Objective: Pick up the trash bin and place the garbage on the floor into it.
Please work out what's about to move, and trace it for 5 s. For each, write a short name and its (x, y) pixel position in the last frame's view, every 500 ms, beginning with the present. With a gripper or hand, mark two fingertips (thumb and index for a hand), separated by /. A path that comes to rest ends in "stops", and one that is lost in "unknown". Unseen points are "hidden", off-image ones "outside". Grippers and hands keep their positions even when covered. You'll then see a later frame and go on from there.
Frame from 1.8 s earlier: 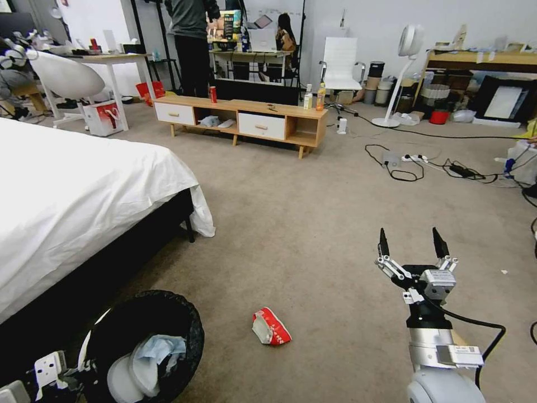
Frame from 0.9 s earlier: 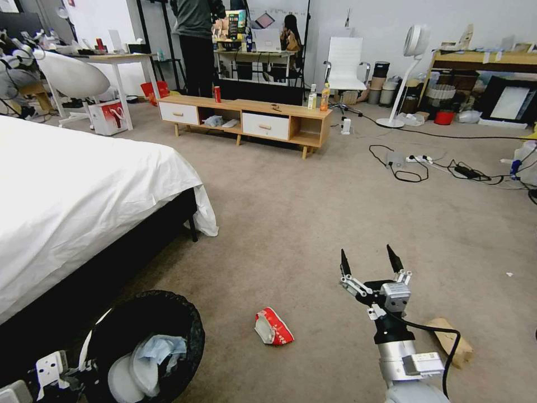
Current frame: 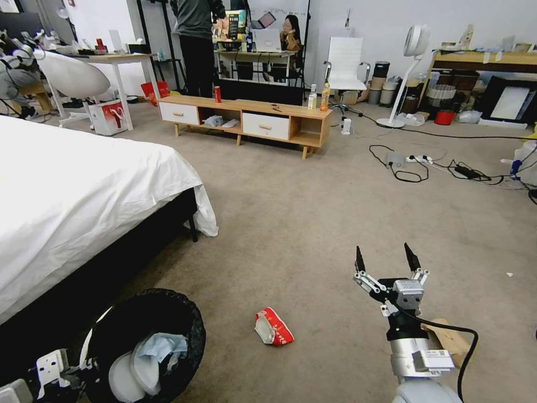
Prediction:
black trash bin: (145, 348) (144, 348) (144, 348) (144, 348) (140, 349) (130, 351) (127, 352) (126, 355) stops
crushed red paper cup: (274, 327) (274, 332) (274, 336) stops
brown paper bag: (450, 342) (452, 346) (455, 351) stops
robot's left gripper: (96, 353)/(97, 353) (96, 354)/(97, 353) (96, 354)/(97, 353) (95, 354)/(96, 354) (94, 354)/(95, 353) (77, 357)/(78, 356) (77, 360)/(78, 360) (77, 364)/(78, 363) stops
robot's right gripper: (406, 249)/(359, 251) (408, 249)/(360, 251) (406, 249)/(358, 252) (404, 248)/(357, 250) (368, 245)/(330, 245) (310, 266)/(277, 269) (294, 302)/(262, 307) (288, 310)/(259, 315) (275, 319)/(247, 325) (281, 320)/(254, 325) (282, 327)/(258, 333)

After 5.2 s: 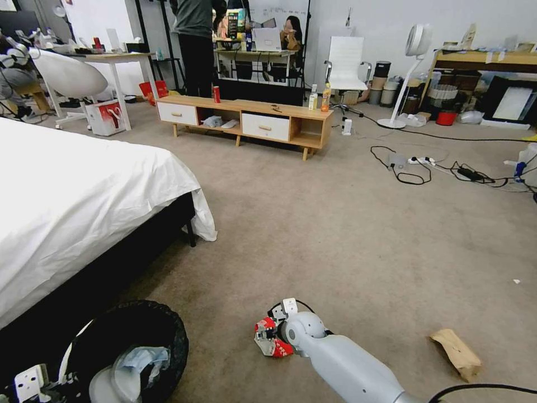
black trash bin: (124, 357) (124, 358) (124, 357) (126, 357) (129, 354) (134, 342) (138, 329) (142, 325) stops
crushed red paper cup: (274, 339) (274, 339) (274, 339) (274, 339) (275, 327) (281, 276) (235, 237) (147, 222) (101, 267) (118, 302) (142, 309)
robot's left gripper: (75, 369)/(76, 368) (75, 369)/(76, 369) (75, 369)/(76, 369) (76, 369)/(77, 369) (82, 364)/(83, 364) (88, 346)/(89, 345) (92, 329)/(92, 329) (95, 327)/(95, 327) stops
robot's right gripper: (282, 331)/(258, 336) (284, 332)/(262, 337) (278, 335)/(266, 338) (272, 338)/(272, 338) (269, 320)/(269, 320) (282, 271)/(282, 271) (250, 239)/(250, 239) (172, 224)/(172, 224) (89, 272)/(89, 272) (122, 306)/(122, 306) (143, 312)/(143, 313)

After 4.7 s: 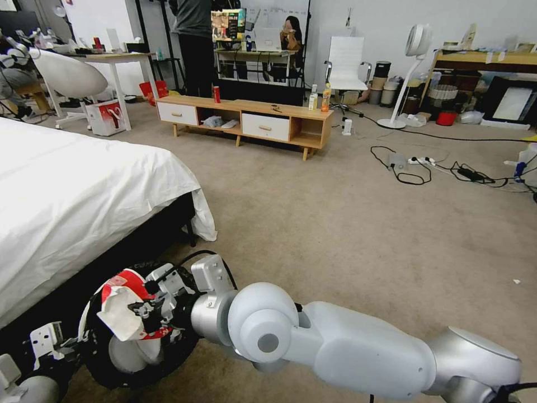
black trash bin: (143, 325) (143, 326) (143, 326) (144, 327) (144, 330) (144, 335) (144, 339) (147, 341) (153, 341) (157, 340) (158, 340)
crushed red paper cup: (132, 306) (149, 311) (157, 312) (164, 322) (167, 331) (167, 334) (166, 337) (169, 338) (175, 338) (178, 337) (179, 336)
brown paper bag: hidden (456, 353) (456, 353) (456, 353) (456, 353) (456, 353) (456, 353) (456, 353) (456, 353) (447, 348) (405, 324)
robot's left gripper: (97, 325)/(97, 324) (96, 325)/(97, 325) (98, 326)/(99, 325) (100, 326)/(100, 326) (99, 327)/(100, 327) (96, 332)/(97, 332) (95, 341)/(96, 341) (101, 342)/(102, 342) (106, 339)/(106, 339) (109, 338)/(110, 338) (111, 337)/(112, 336)
robot's right gripper: (134, 309)/(134, 309) (148, 313)/(148, 314) (160, 315)/(159, 315) (162, 302)/(150, 309) (172, 290)/(138, 308) (223, 224)/(182, 236) (364, 146)/(324, 147) (452, 174)/(400, 175) (498, 201)/(439, 195) (506, 215)/(445, 208) (480, 235)/(423, 228)

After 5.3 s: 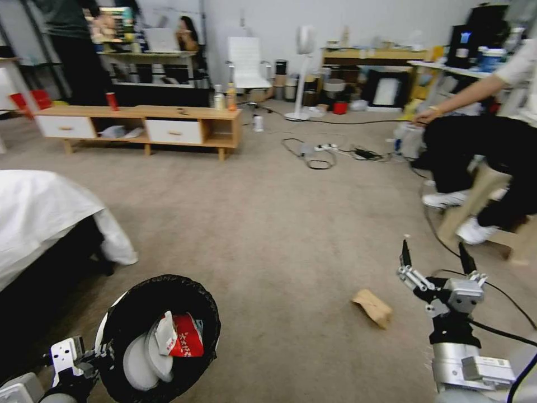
black trash bin: (159, 339) (157, 339) (154, 338) (151, 339) (151, 339) (151, 339) (151, 339) (151, 340) (149, 340) (148, 342) (146, 343)
crushed red paper cup: (180, 335) (178, 335) (175, 333) (173, 334) (173, 334) (173, 334) (173, 335) (173, 335) (171, 335) (169, 337) (167, 338)
brown paper bag: (373, 308) (333, 295) (321, 291) (321, 293) (327, 321) (330, 332) (330, 332) (331, 340) stops
hand on the left: (413, 120)/(415, 125) (350, 115)/(352, 119) (331, 113)/(333, 118) (331, 113)/(333, 118) (336, 119)/(339, 123) (339, 123)/(342, 127) stops
robot's left gripper: (112, 336)/(113, 335) (111, 334)/(112, 334) (106, 335)/(107, 335) (104, 336)/(105, 336) (104, 337)/(105, 337) (104, 337)/(105, 336) (104, 337)/(105, 337) (104, 337)/(105, 337) (102, 338)/(103, 338) (101, 340)/(101, 340) (96, 343)/(97, 343)
robot's right gripper: (460, 249)/(405, 245) (453, 254)/(398, 251) (444, 256)/(391, 254) (440, 256)/(389, 253) (441, 256)/(389, 254) (442, 256)/(390, 254) (441, 256)/(390, 255) (441, 255)/(389, 254) (438, 252)/(388, 251) (390, 280)/(352, 280) (352, 312)/(320, 318)

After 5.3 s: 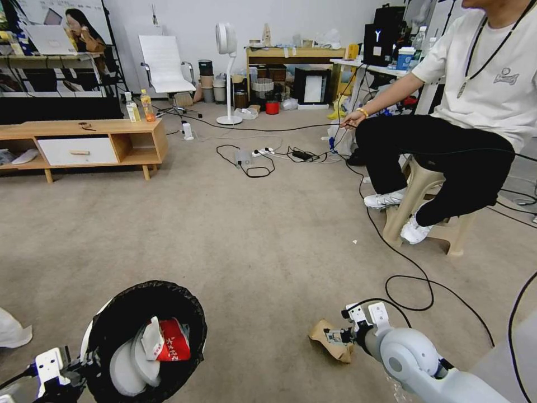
brown paper bag: (331, 340) (331, 340) (331, 340) (331, 340) (331, 340) (331, 340) (330, 340) (329, 340) (328, 339) (327, 324) (326, 304)
robot's left gripper: (97, 344)/(98, 343) (104, 344)/(105, 344) stops
robot's right gripper: (355, 323)/(325, 331) (366, 336)/(336, 343) (357, 339)/(330, 347) (351, 338)/(325, 348) (347, 334)/(322, 345) (342, 333)/(318, 345) (343, 336)/(319, 348) (341, 335)/(319, 347) (335, 338)/(325, 344) (332, 341)/(332, 341) (334, 325)/(334, 325)

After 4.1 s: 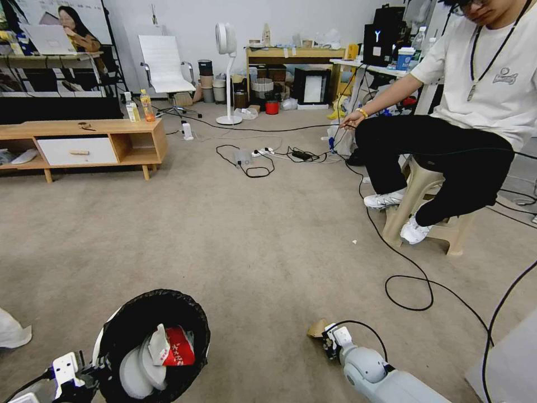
black trash bin: (153, 349) (152, 347) (151, 345) (152, 343) (156, 339) stops
crushed red paper cup: (173, 345) (173, 342) (172, 339) (173, 337) (177, 334) stops
brown paper bag: (328, 339) (327, 320) (325, 300) (316, 273) (267, 238) (216, 242) (194, 273) (173, 305) (165, 314) (162, 317) (166, 325)
robot's left gripper: (107, 350)/(108, 350) (107, 350)/(108, 350) (108, 346)/(109, 345) (107, 340)/(107, 340) (110, 335)/(111, 335) (112, 332)/(113, 332) stops
robot's right gripper: (334, 339)/(327, 343) (332, 341)/(332, 341) (334, 313)/(334, 313) (324, 273)/(324, 273) (274, 230)/(274, 230) (195, 244)/(195, 244) (163, 293)/(163, 293) (177, 307)/(176, 307) (170, 313)/(170, 313) (174, 316)/(173, 316) (178, 312)/(169, 318)

